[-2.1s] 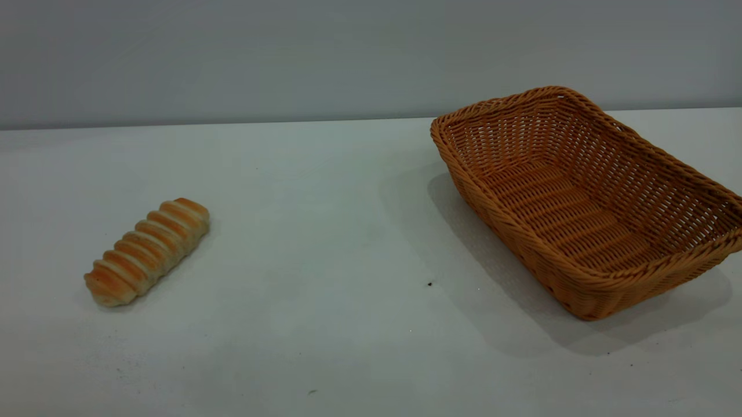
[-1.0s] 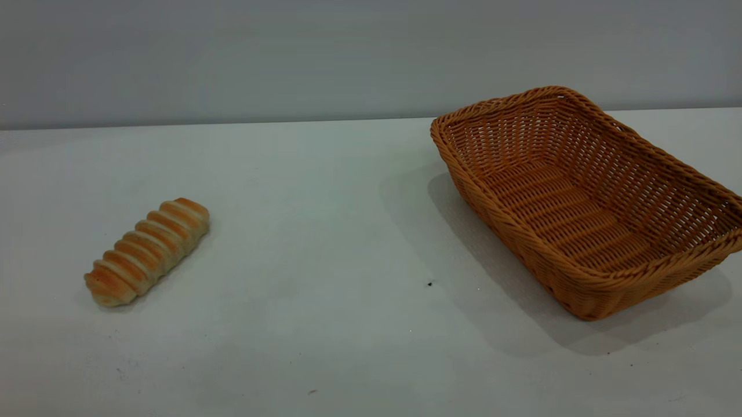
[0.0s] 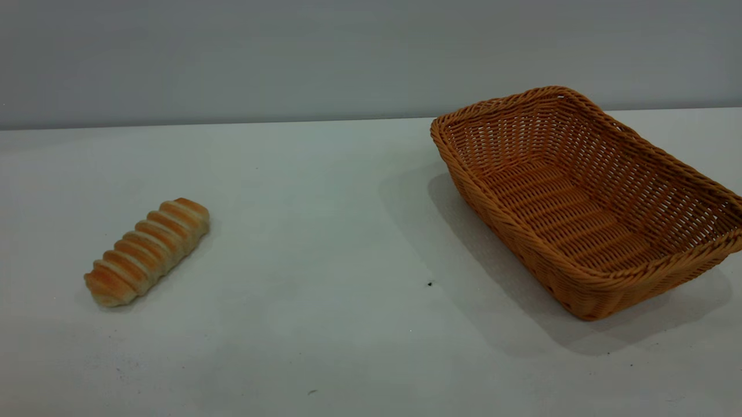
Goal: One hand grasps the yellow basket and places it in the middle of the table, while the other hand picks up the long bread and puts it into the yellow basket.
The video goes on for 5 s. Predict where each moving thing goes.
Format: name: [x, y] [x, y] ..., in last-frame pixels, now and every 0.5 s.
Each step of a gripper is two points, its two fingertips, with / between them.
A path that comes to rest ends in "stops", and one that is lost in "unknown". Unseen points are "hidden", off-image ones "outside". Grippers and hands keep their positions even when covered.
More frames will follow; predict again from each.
robot's right gripper: outside outside outside outside outside [737, 183]/outside [718, 245]/outside outside [709, 212]/outside [690, 236]/[735, 259] [673, 226]/[714, 252]

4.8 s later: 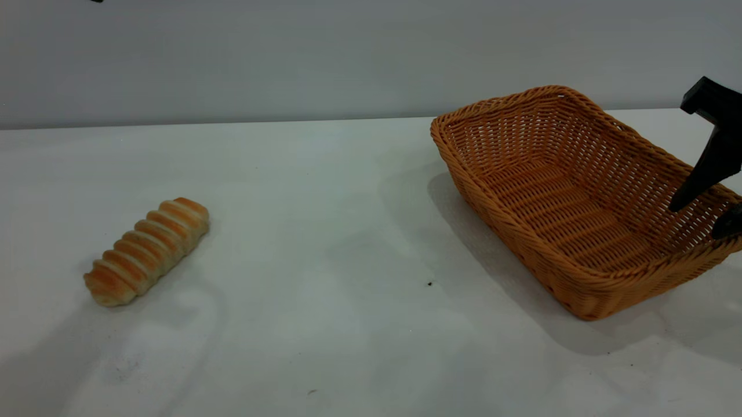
yellow-brown wicker basket: [589, 202] [584, 211] [578, 220] [574, 227] [574, 227] [574, 227] [573, 227] [538, 233] [443, 222] [364, 217] [335, 227]
robot's right gripper: [678, 203]/[718, 229] [670, 229]/[711, 254] [709, 245]/outside [716, 209]/outside outside [704, 251]/outside [680, 293]/[720, 318] [670, 281]/[678, 286] [640, 205]/[647, 209] [515, 230]/[522, 233] [489, 261]/[496, 265]

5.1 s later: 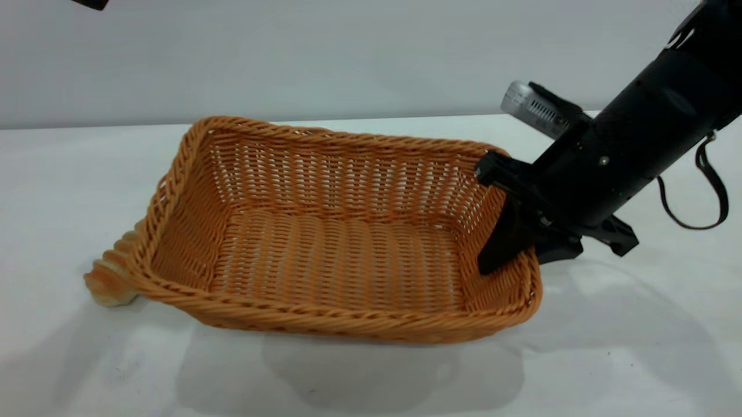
yellow-brown wicker basket: [334, 231] [337, 253] [315, 262] stops
robot's left gripper: outside outside outside outside outside [19, 67]/[49, 83] outside outside/[27, 112] [32, 150]/[63, 165] [72, 205]/[99, 220] [68, 231]/[95, 244]
robot's right gripper: [487, 265]/[494, 268] [482, 282]/[489, 285] [448, 261]/[475, 278] [442, 237]/[480, 261] [549, 162]/[584, 187] outside outside outside outside outside outside

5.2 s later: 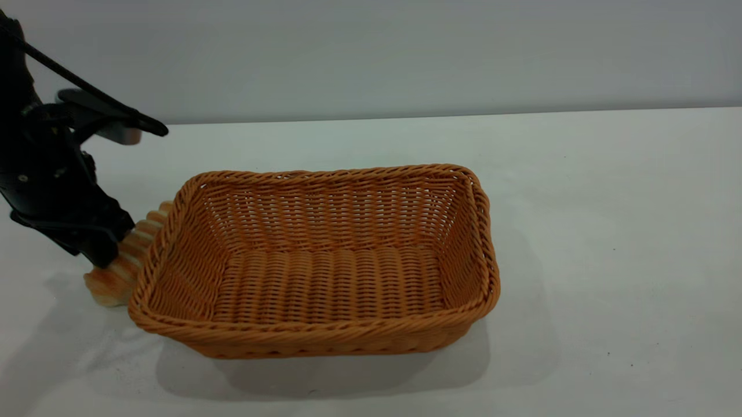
long ridged bread: [147, 251] [147, 251] [147, 251] [147, 252] [146, 253] [138, 240] [123, 184] [185, 135] [263, 150] [275, 195] [283, 220]
robot's left gripper: [80, 246]/[107, 259] [101, 249]/[127, 263] [66, 252]/[93, 263] [92, 273]/[117, 284] [99, 279]/[104, 281] [91, 264]/[91, 264] [72, 200]/[72, 200] [110, 125]/[111, 125] [179, 157]/[179, 157] [200, 213]/[200, 213] [209, 235]/[209, 235]

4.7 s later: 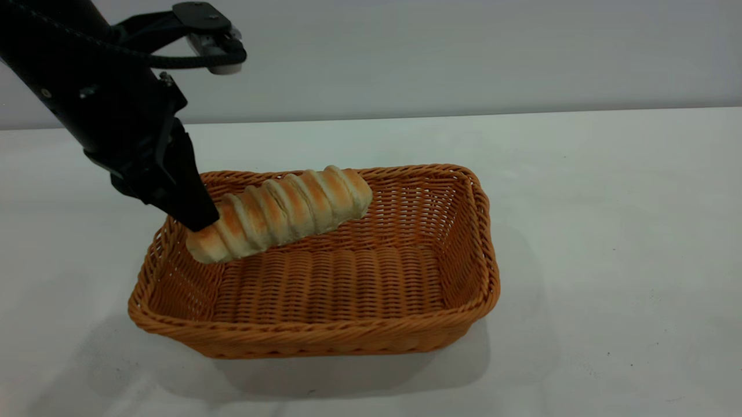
long ridged bread: [279, 214] [286, 224] [299, 245] [321, 280] [334, 301] stops
robot's left gripper: [203, 220]/[203, 220] [216, 238]/[216, 238] [223, 213]/[232, 227] [212, 107]/[230, 124] outside outside outside outside outside outside outside

